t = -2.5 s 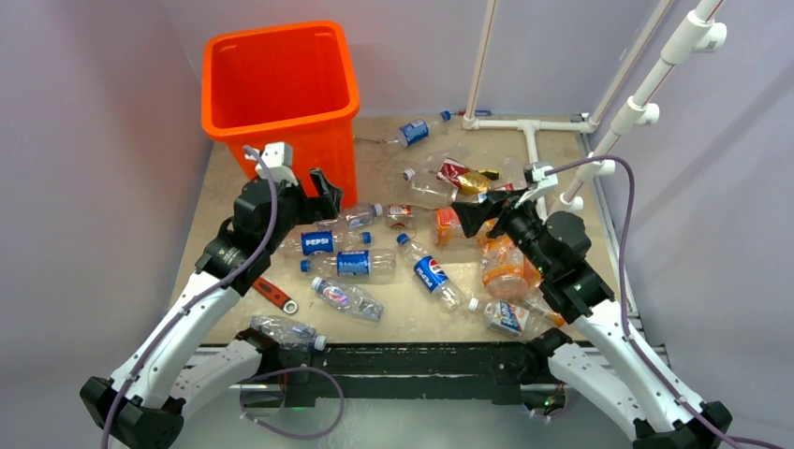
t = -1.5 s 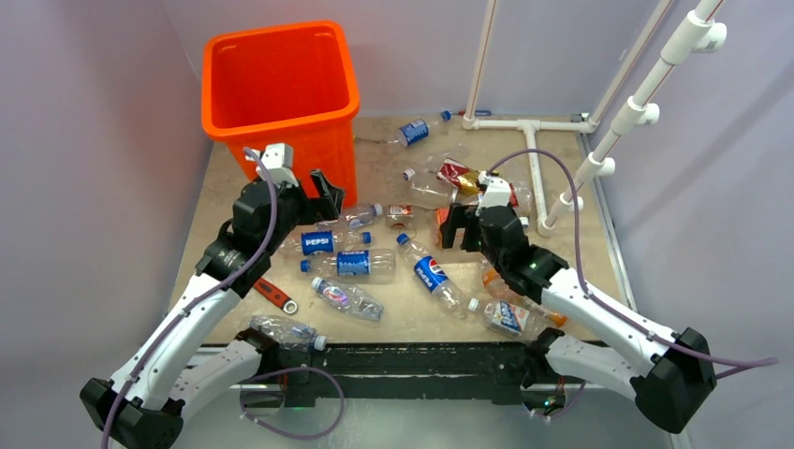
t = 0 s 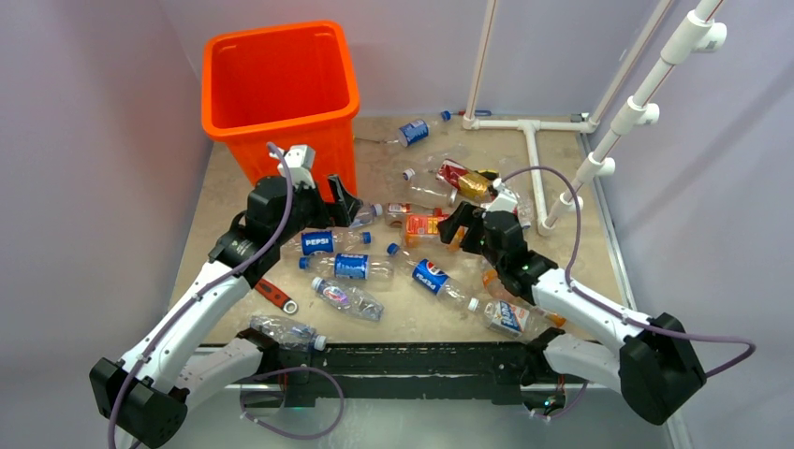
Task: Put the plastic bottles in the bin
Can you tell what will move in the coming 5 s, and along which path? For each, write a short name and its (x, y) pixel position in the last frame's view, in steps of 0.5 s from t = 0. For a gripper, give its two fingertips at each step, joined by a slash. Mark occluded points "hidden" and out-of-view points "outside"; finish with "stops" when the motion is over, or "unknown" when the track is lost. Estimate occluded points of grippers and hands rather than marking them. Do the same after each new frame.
large orange-label bottle with white cap: (438, 229) (437, 229) (437, 228) (437, 228) (437, 228) (437, 228) (437, 221) (439, 196) (433, 203) (431, 208) (430, 199)
robot's left gripper: (326, 201)/(360, 202) (367, 225)/(399, 234) (398, 208)/(427, 236) (423, 210)/(430, 250) (434, 205)/(433, 243) (433, 209)/(433, 238) (437, 215)/(437, 233) (419, 175)/(429, 194) (412, 197)/(422, 217) (413, 198)/(423, 218) (406, 189)/(428, 225)
robot's right gripper: (440, 223)/(469, 231) (448, 215)/(482, 220) (463, 219)/(495, 223) (471, 225)/(502, 227) (478, 228)/(509, 232) (485, 230)/(514, 233) (485, 230)/(512, 229) (507, 218)/(532, 208) (467, 186)/(490, 176) (443, 165)/(458, 159) (442, 167)/(449, 162)

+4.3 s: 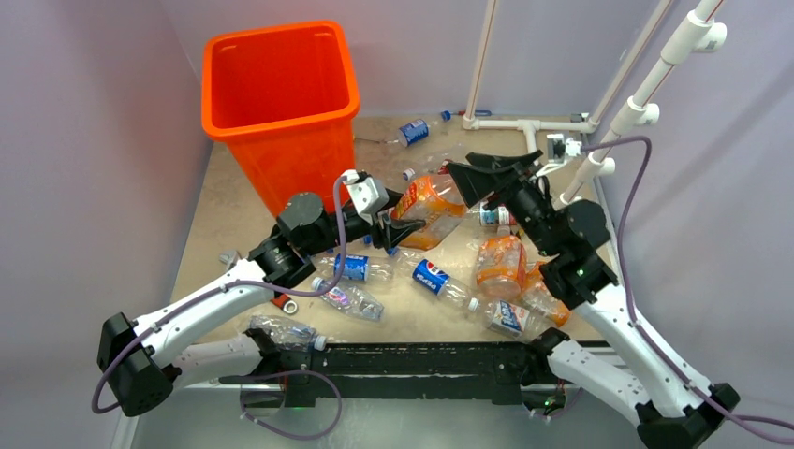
large orange-label bottle with white cap: (431, 208) (431, 207) (428, 181) (386, 84) (317, 58) (304, 86) (290, 115) (280, 134) hidden hidden hidden
robot's left gripper: (414, 199)/(424, 219) (410, 196)/(424, 221) (354, 172)/(389, 201) (342, 207)/(377, 227) (326, 216)/(360, 236) (316, 214)/(352, 232) (318, 214)/(354, 231) (318, 215)/(355, 226) (339, 222)/(375, 231) (340, 201)/(378, 212) (331, 205)/(368, 216)
robot's right gripper: (449, 162)/(468, 154) (443, 166)/(450, 163) (453, 139)/(461, 132) (422, 47)/(431, 39) (339, 26)/(350, 19) (292, 52)/(305, 47) (280, 74)/(315, 59) (332, 56)/(370, 37) (407, 187)/(437, 175) (426, 242)/(456, 232) (421, 244)/(455, 232)

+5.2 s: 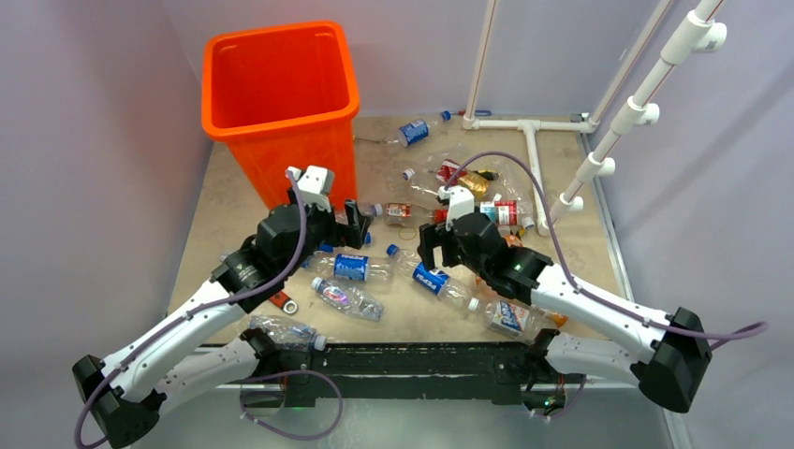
Pepsi bottle with blue cap: (433, 279) (433, 279) (433, 279) (437, 263) (434, 244) (426, 242) (419, 246) (410, 246) (403, 248) (399, 244) (370, 172)
robot's left gripper: (333, 206)/(370, 216) (337, 207)/(373, 217) (339, 206)/(375, 217) (339, 206)/(374, 217) (331, 200)/(366, 212) (355, 175)/(384, 196) (375, 178)/(396, 206) (393, 191)/(406, 219) (402, 202)/(407, 216) (404, 204)/(407, 214) (373, 151)/(381, 160)
robot's right gripper: (419, 248)/(452, 235) (416, 272)/(448, 257) (417, 281)/(445, 269) (426, 270)/(446, 263) (423, 250)/(438, 242) (415, 248)/(424, 233) (409, 257)/(416, 242) (397, 254)/(406, 240) (389, 258)/(399, 243) (388, 258)/(399, 243) (399, 260)/(420, 231)

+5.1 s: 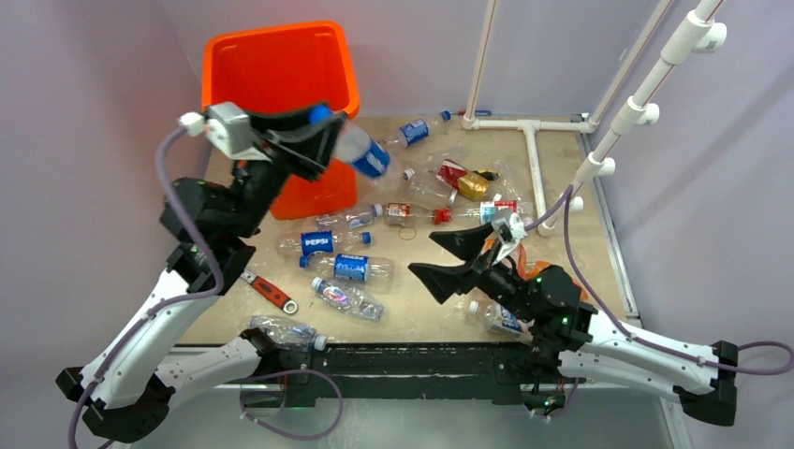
Pepsi bottle with blue cap: (362, 151) (306, 41) hidden hidden hidden hidden hidden hidden hidden hidden hidden
robot's left gripper: (332, 102)/(345, 110) outside (244, 47)/(259, 44) (225, 45)/(279, 30) (323, 90)/(371, 104) (378, 194)/(404, 213) (413, 252)/(437, 267) (449, 294)/(466, 306) (465, 306)/(475, 311) (474, 307)/(482, 311) (478, 311)/(481, 313)
robot's right gripper: (409, 263)/(429, 234) (415, 270)/(436, 247) (415, 274)/(438, 252) (411, 274)/(437, 252) (407, 272)/(436, 252) (441, 253)/(477, 255) (458, 255)/(492, 269) (468, 243)/(493, 252) (466, 242)/(491, 245) stops

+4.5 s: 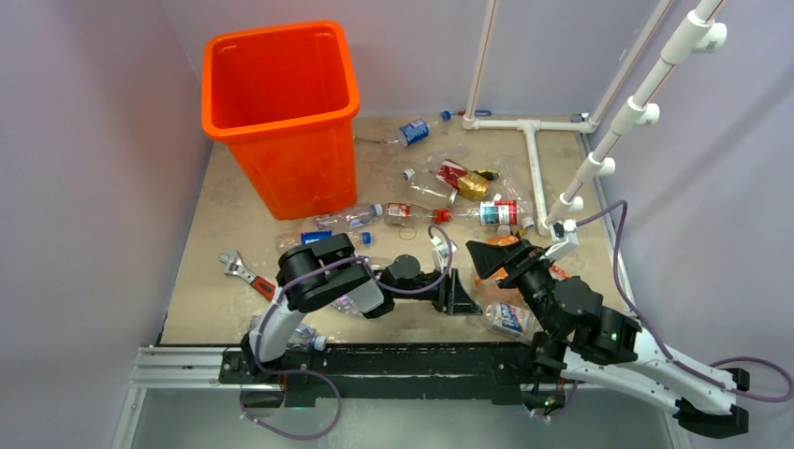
clear bottle with blue-white label and white cap: (511, 319) (514, 320) (498, 301) (456, 255) (407, 203) (395, 197) (398, 213) (393, 221) (396, 229) (399, 239) (400, 248)
robot's left gripper: (474, 307)/(482, 311) (478, 311)/(481, 313) (462, 294)/(466, 298) (417, 247)/(426, 254) (352, 194)/(363, 202) (358, 201)/(368, 212) (358, 204)/(367, 215) (355, 208)/(364, 220) (332, 187)/(363, 226) (364, 172)/(394, 219) (407, 199)/(417, 218)
robot's right gripper: (468, 241)/(492, 245) (468, 242)/(492, 245) (458, 246)/(484, 243) (435, 242)/(465, 219) (420, 236)/(454, 201) (417, 236)/(450, 193) (388, 249)/(412, 203) (377, 231)/(394, 199) (382, 236)/(394, 211) (379, 269)/(386, 247) (385, 264)/(393, 243)

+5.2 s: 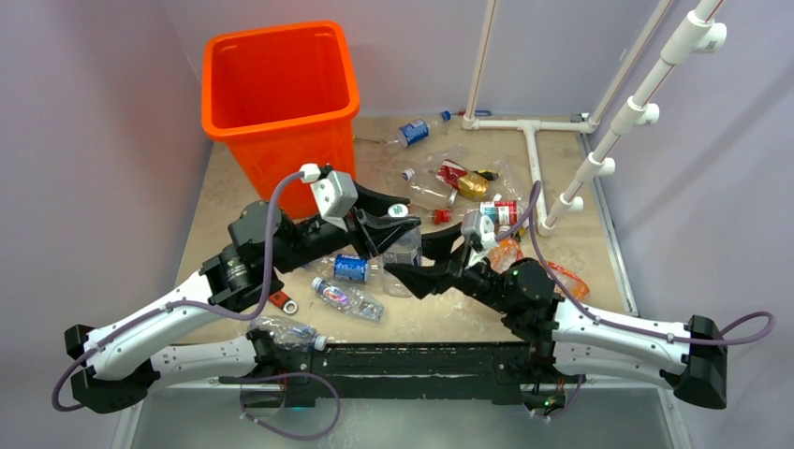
clear bottle with blue-white label and white cap: (401, 253) (357, 183) (315, 82) (276, 71) hidden hidden hidden hidden hidden hidden hidden
wide orange-label bottle: (496, 269) (496, 269) (496, 269) (496, 269) (496, 269) (496, 269) (496, 269) (496, 269) (494, 269) (492, 269) (480, 265)
robot's left gripper: (412, 203)/(420, 217) (354, 136)/(369, 147) outside (221, 32)/(237, 27) (233, 45)/(280, 33) (261, 44)/(311, 35) (396, 154)/(439, 184) (369, 204)/(407, 229) (357, 216)/(395, 238) stops
robot's right gripper: (386, 263)/(396, 238) (408, 262)/(427, 229) (413, 265)/(434, 240) (410, 267)/(433, 243) (411, 266)/(435, 243) (421, 251)/(449, 234) (429, 247)/(462, 236) (415, 259)/(449, 250) (469, 228)/(503, 241) (490, 239)/(520, 262) (478, 250)/(505, 271)

